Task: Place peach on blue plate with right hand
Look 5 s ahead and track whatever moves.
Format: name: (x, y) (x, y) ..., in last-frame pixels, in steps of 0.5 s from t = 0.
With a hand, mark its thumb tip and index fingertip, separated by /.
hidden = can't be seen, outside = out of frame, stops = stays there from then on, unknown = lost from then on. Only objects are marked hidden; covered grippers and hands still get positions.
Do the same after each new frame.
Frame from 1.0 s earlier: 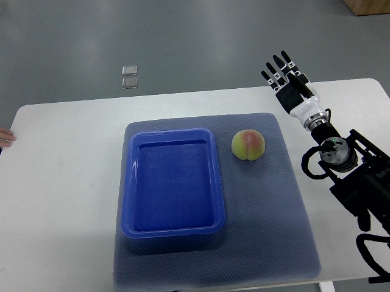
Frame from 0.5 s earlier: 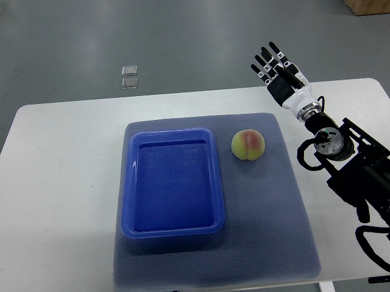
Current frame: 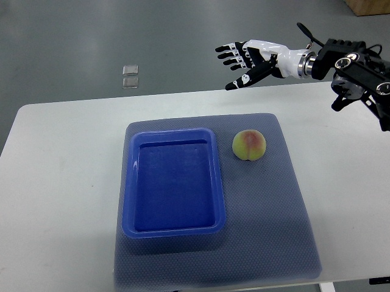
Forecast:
yellow-red peach: (248, 145) (248, 145) (248, 145) (248, 145) (248, 145) (254, 78) (227, 68) (150, 136) (176, 159) (176, 173) (172, 179)
black and white robot hand: (227, 88)/(216, 50) (264, 122)/(235, 96) (261, 149)/(233, 124) (254, 157)/(229, 131) (252, 160)/(233, 137) (264, 96)/(235, 72) (239, 89)/(204, 64) (161, 152)/(133, 129) (183, 174)/(161, 150) (183, 188)/(160, 165) (175, 178)/(144, 150)

